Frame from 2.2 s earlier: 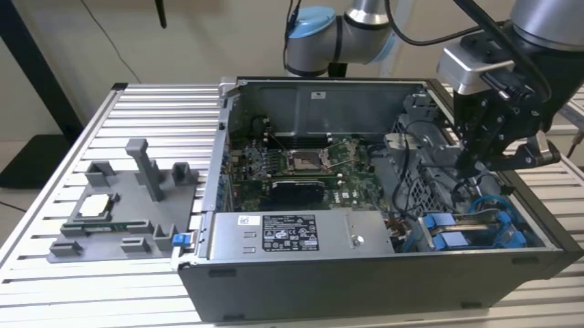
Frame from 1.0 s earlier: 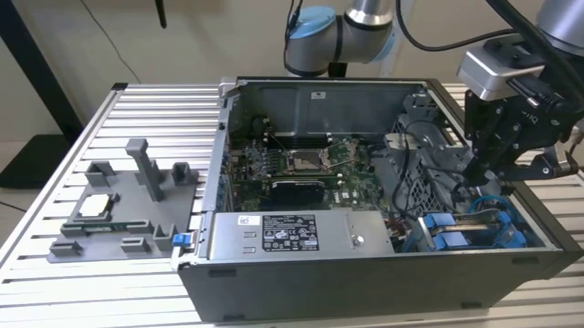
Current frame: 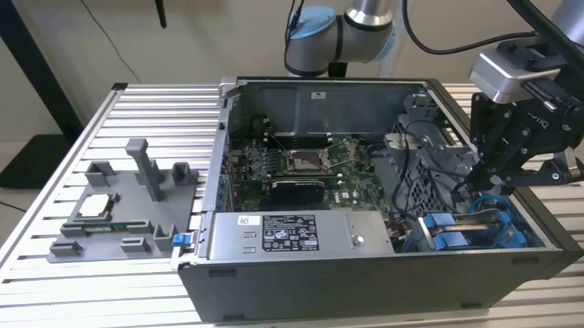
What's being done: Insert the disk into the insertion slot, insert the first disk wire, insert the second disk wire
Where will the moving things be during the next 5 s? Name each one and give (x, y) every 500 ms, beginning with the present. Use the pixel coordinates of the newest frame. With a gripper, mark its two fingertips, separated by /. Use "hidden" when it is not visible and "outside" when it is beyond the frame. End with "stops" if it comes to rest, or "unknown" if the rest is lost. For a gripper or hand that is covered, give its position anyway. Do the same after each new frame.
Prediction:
black disk wire with connector: (454, 178) (456, 179) (459, 181) (461, 182) (463, 183) (464, 183) (466, 184) (467, 184) (469, 182) (472, 179) (473, 178)
gripper: (480, 184)/(480, 184) (481, 187)/(481, 187) (484, 191)/(484, 191) (488, 195)/(488, 195) (493, 198)/(493, 198) (496, 199)/(496, 199) (497, 199)/(497, 199) (497, 199)/(497, 199) (502, 199)/(502, 199) (505, 199)/(505, 199) (507, 199)/(507, 199)

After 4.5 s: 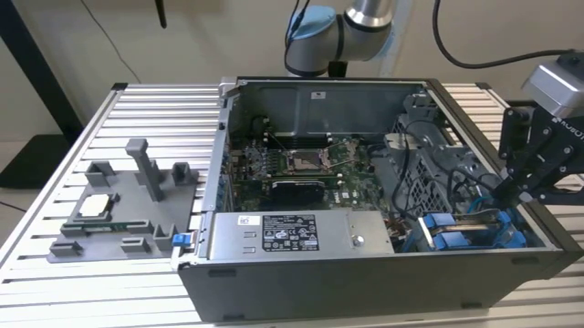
gripper: (505, 199)/(505, 199) (507, 199)/(507, 199) (510, 199)/(510, 199) (513, 199)/(513, 199) (516, 199)/(516, 199) (521, 200)/(521, 200) (519, 201)/(519, 201) (515, 203)/(515, 203) (511, 204)/(511, 204) (508, 205)/(508, 205) (505, 205)/(505, 205)

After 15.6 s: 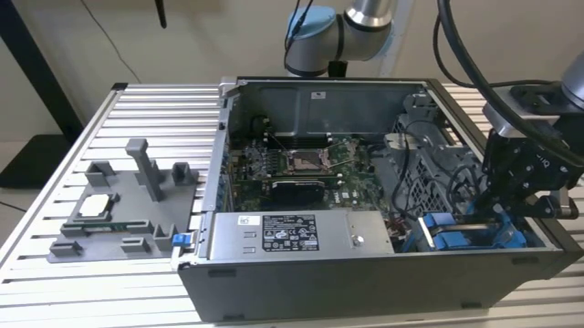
gripper: (485, 210)/(485, 210) (484, 211)/(484, 211) (474, 181)/(505, 236) (475, 181)/(506, 236) (476, 179)/(507, 234) (478, 175)/(511, 230) (481, 171)/(514, 227) (483, 168)/(517, 223) (485, 165)/(520, 221) stops

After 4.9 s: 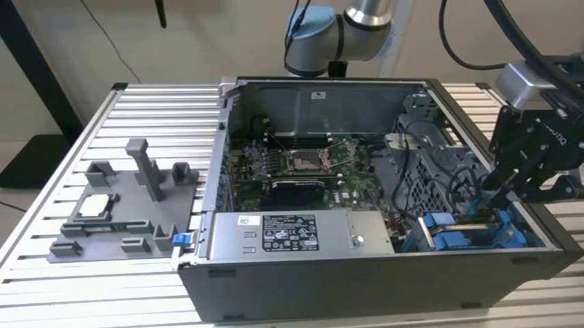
gripper: (485, 164)/(519, 219) (485, 159)/(519, 214) (490, 154)/(527, 209) (500, 153)/(538, 208) (503, 153)/(541, 208) (501, 155)/(538, 209) (500, 156)/(538, 210) (500, 156)/(538, 210) (500, 157)/(537, 211) (510, 188)/(510, 188) (510, 188)/(510, 188)

